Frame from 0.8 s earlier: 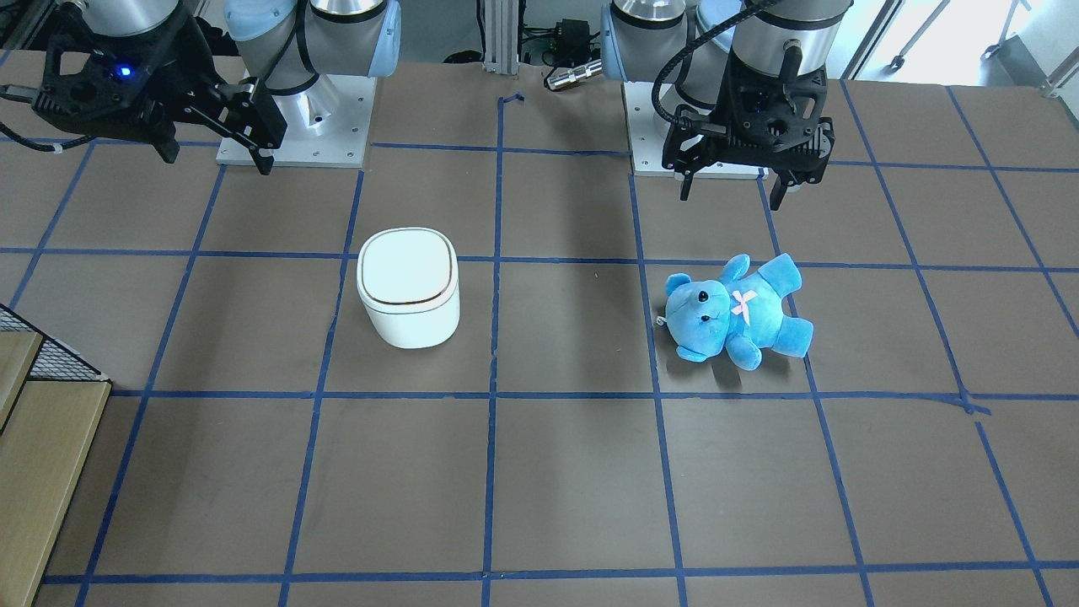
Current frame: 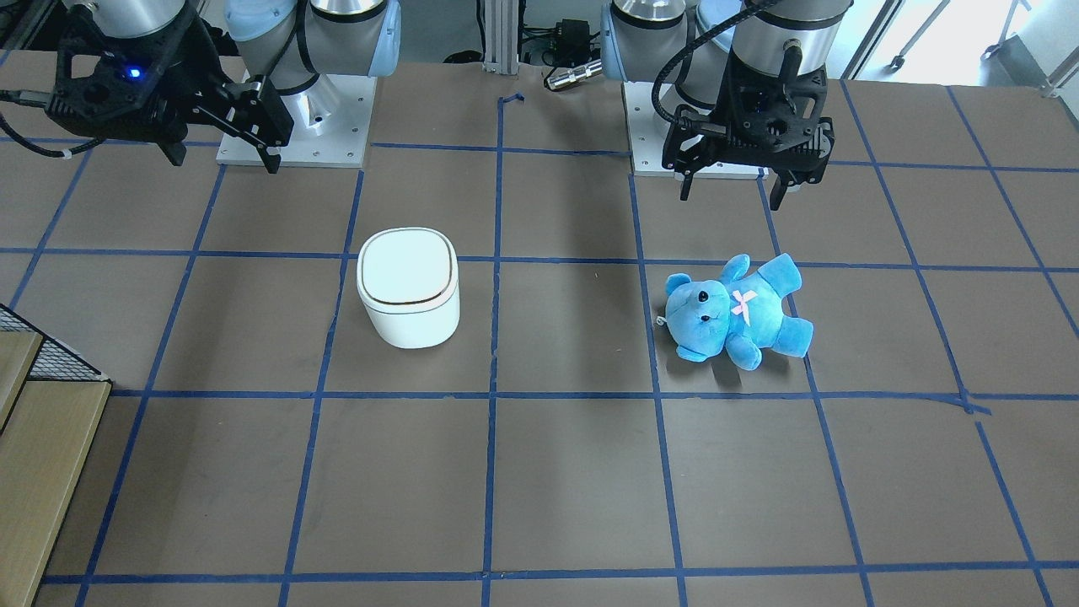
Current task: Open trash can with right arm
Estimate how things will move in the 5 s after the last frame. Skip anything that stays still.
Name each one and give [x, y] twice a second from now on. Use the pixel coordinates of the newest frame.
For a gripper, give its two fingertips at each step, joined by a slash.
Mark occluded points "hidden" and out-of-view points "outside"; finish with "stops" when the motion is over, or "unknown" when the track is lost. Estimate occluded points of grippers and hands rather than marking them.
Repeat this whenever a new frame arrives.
robot's right gripper: [271, 166]/[184, 157] [272, 166]/[184, 159] [271, 164]/[184, 157] [279, 164]/[192, 157] [279, 163]/[192, 157] [280, 165]/[193, 159] [281, 167]/[195, 161] [284, 175]/[206, 169] [291, 208]/[265, 206] [334, 233]/[322, 232] [353, 241]/[353, 241]

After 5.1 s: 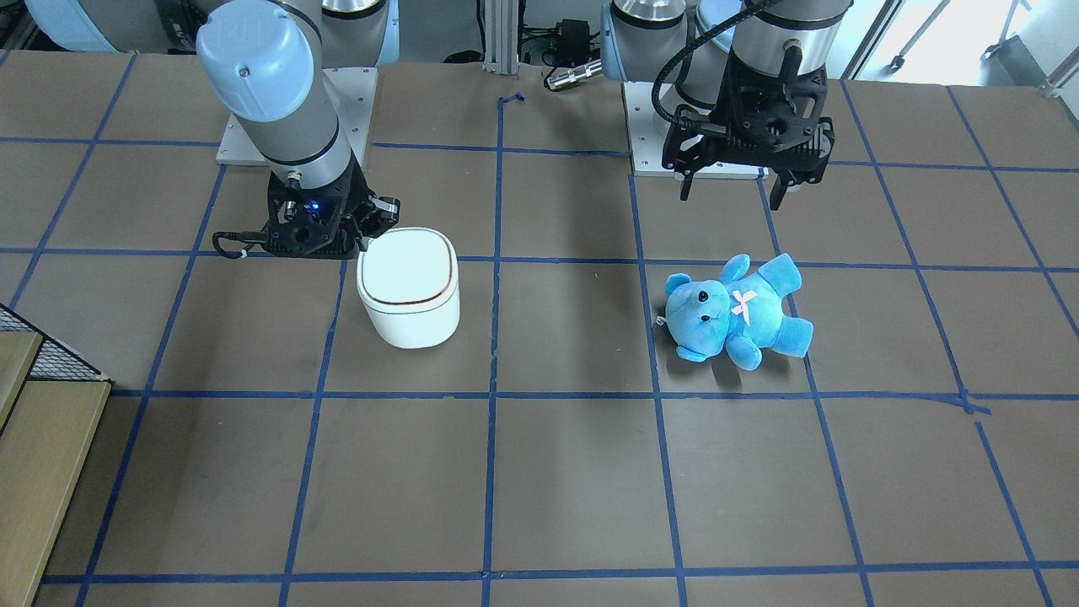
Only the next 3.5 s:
white trash can lid: [406, 265] [406, 265] [406, 265] [407, 263] [409, 261] [413, 256] [419, 249] [425, 243]
robot's right gripper: [360, 245]/[360, 245] [371, 259]/[371, 259] [372, 260]/[372, 260] [373, 262]/[373, 262] [370, 261]/[370, 261] [357, 251]/[354, 251] [351, 237]/[292, 233] [323, 224]/[242, 214]

